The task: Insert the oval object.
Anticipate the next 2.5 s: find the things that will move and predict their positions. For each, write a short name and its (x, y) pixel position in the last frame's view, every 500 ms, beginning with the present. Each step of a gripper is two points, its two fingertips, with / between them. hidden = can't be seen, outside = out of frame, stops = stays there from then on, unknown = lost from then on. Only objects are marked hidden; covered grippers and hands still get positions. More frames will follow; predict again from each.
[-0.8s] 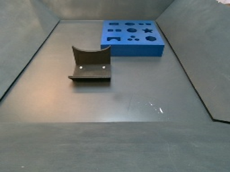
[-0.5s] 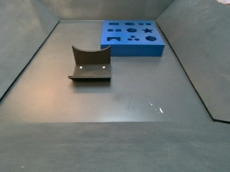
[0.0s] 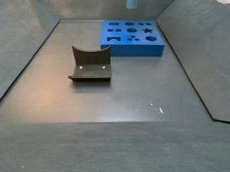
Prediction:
light blue oval peg: (132, 1) (132, 5) (131, 9) (131, 13) (130, 18) (129, 22)
robot gripper: outside outside (125, 9)/(138, 9) (125, 12)/(137, 12) (124, 17)/(136, 17) (123, 21)/(135, 22)

